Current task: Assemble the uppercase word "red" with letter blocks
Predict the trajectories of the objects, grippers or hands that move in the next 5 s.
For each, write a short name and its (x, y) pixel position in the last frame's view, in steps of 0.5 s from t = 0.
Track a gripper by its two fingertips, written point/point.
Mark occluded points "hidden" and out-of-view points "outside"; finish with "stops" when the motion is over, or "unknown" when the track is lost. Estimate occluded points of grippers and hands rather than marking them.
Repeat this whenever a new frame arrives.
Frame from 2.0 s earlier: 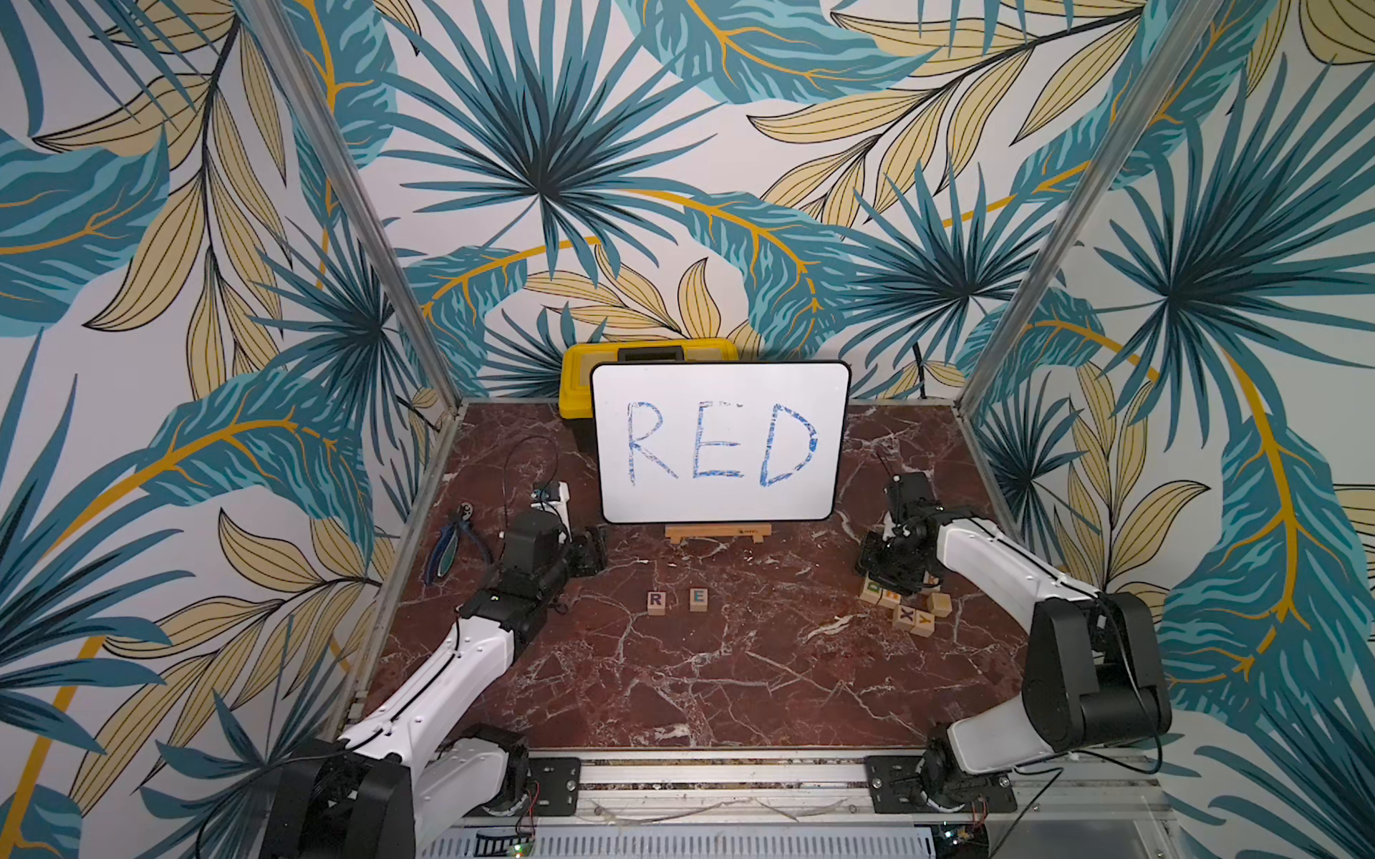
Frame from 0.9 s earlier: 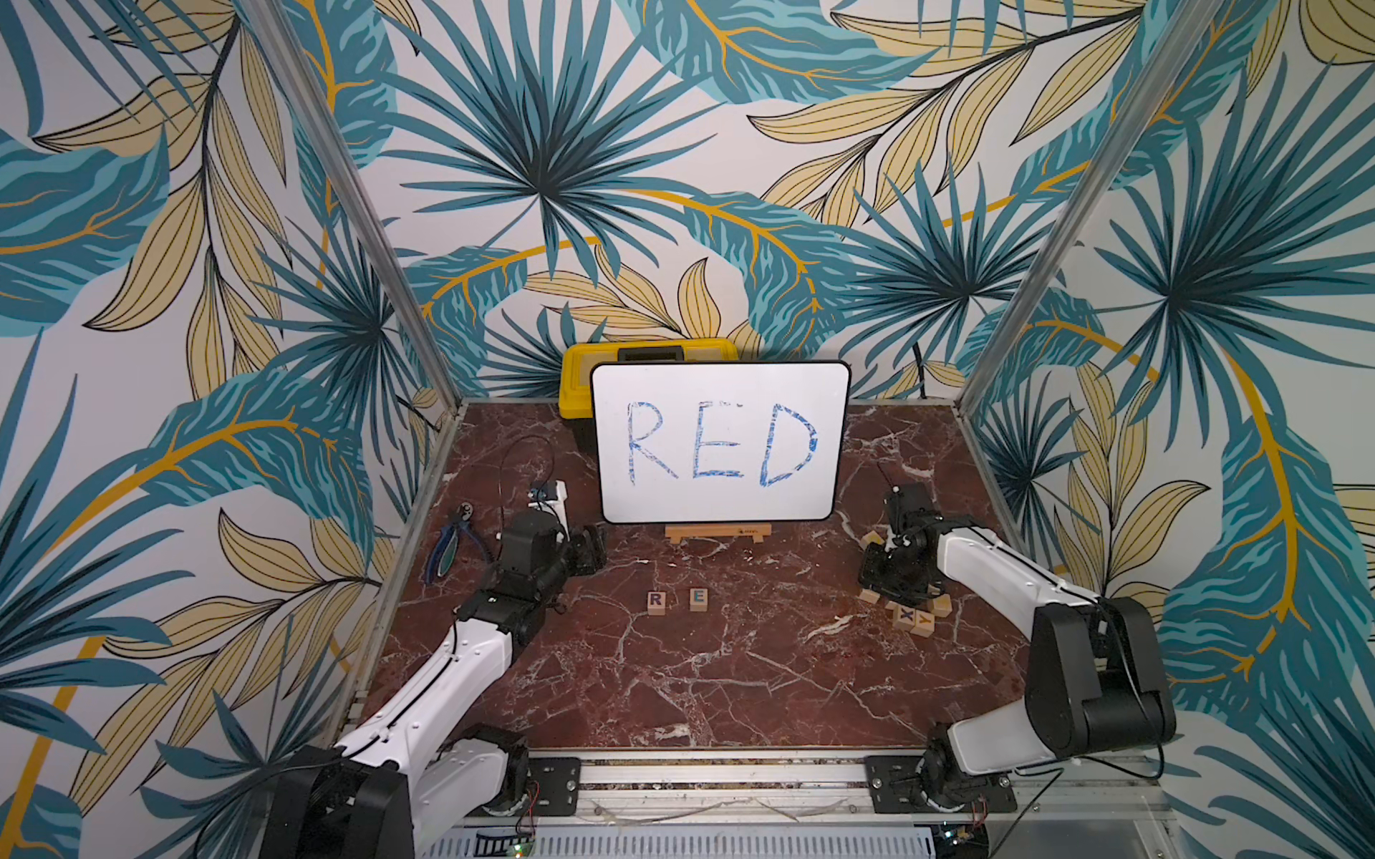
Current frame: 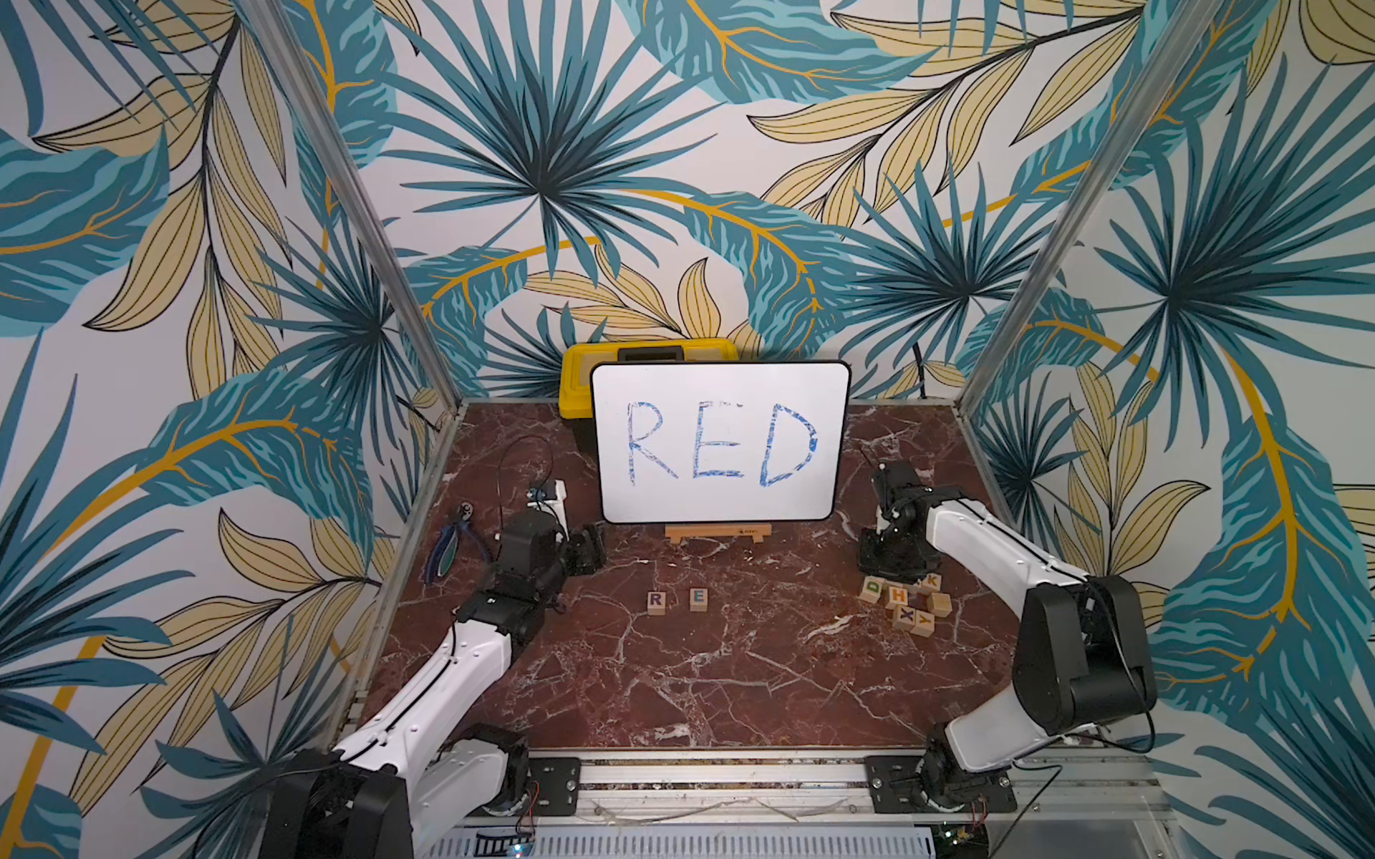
wooden block with green letter D: (872, 588) (872, 588) (869, 590) (864, 591) hidden hidden (750, 593) (745, 596) stops
robot's right gripper: (862, 572)/(887, 577) (861, 583)/(885, 589) (858, 590)/(880, 595) (847, 590)/(864, 593) (781, 584)/(797, 581) (752, 592)/(768, 589) (741, 599)/(757, 596) (735, 604)/(752, 602) (734, 606)/(750, 605) (727, 607)/(759, 604) (744, 579)/(771, 559)

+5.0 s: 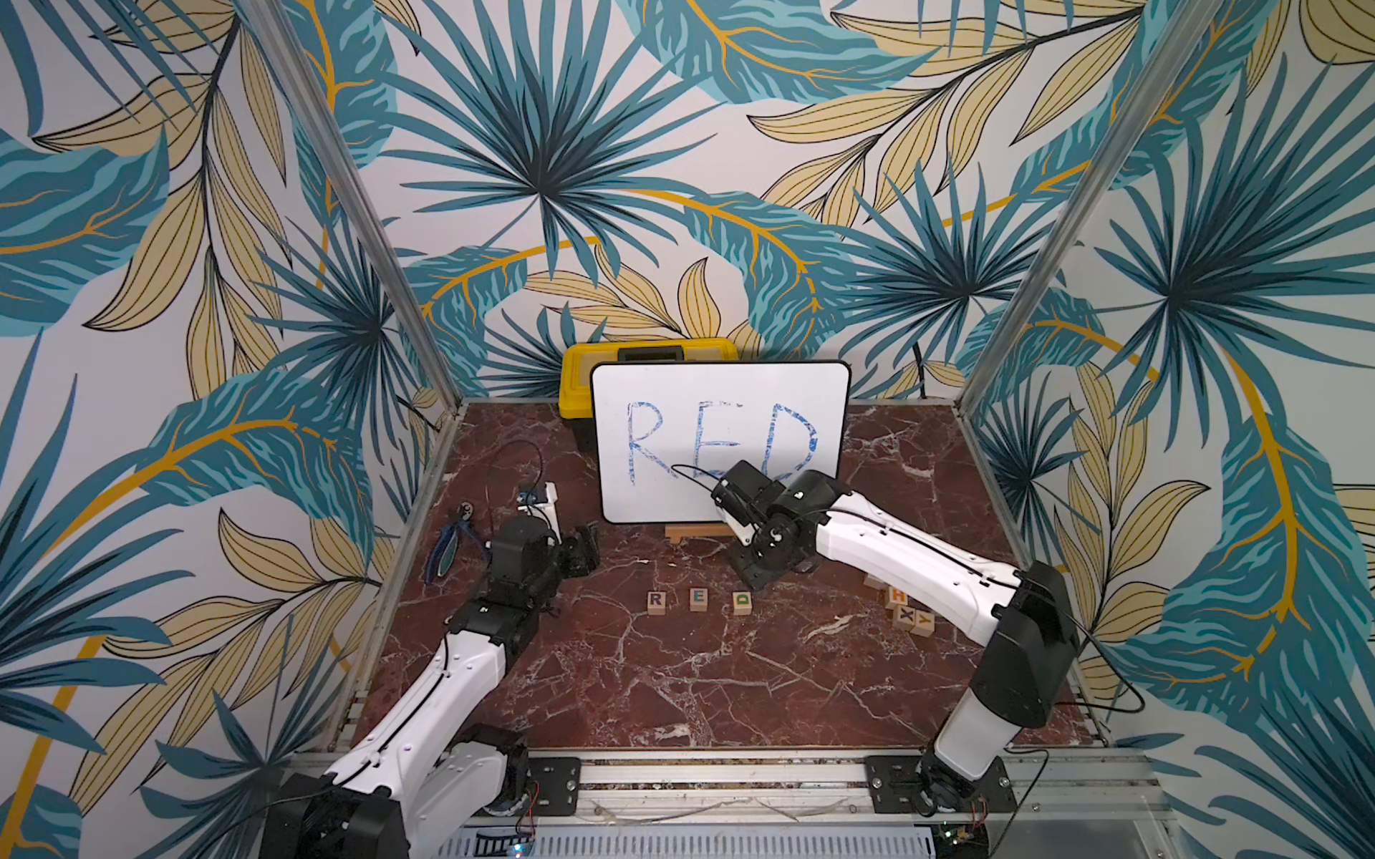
robot's right gripper: (744, 579)/(771, 560) (760, 616)/(764, 583) (746, 614)/(743, 582) (743, 608)/(740, 577) (743, 608)/(740, 579) (745, 616)/(743, 589) (742, 611)/(741, 592) (738, 605)/(740, 589) stops

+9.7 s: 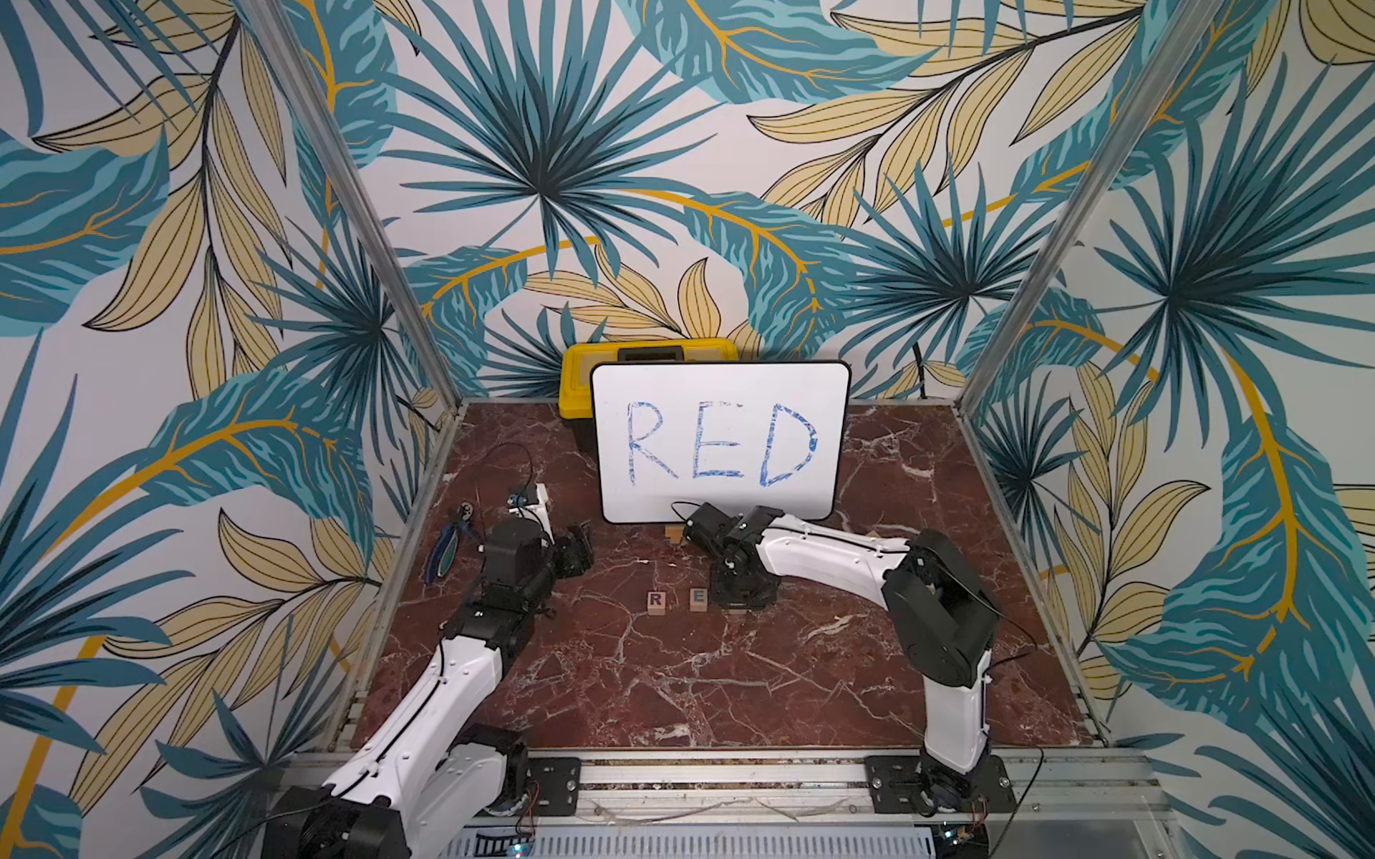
robot's left gripper: (554, 530)/(589, 524) (554, 530)/(589, 524) (553, 530)/(589, 524) (551, 530)/(588, 524) (488, 528)/(543, 507) (471, 525)/(528, 504) (488, 528)/(543, 514) (508, 520)/(562, 517) (513, 514)/(568, 516) (516, 504)/(569, 505) (514, 500)/(566, 501)
robot's right gripper: (730, 602)/(746, 602) (729, 601)/(746, 601) (726, 598)/(752, 597) (722, 571)/(749, 569) (798, 495)/(859, 499) (901, 517)/(968, 532) (917, 542)/(979, 562) (919, 522)/(978, 540) (907, 515)/(965, 527) (907, 508)/(964, 519) (883, 521)/(934, 530)

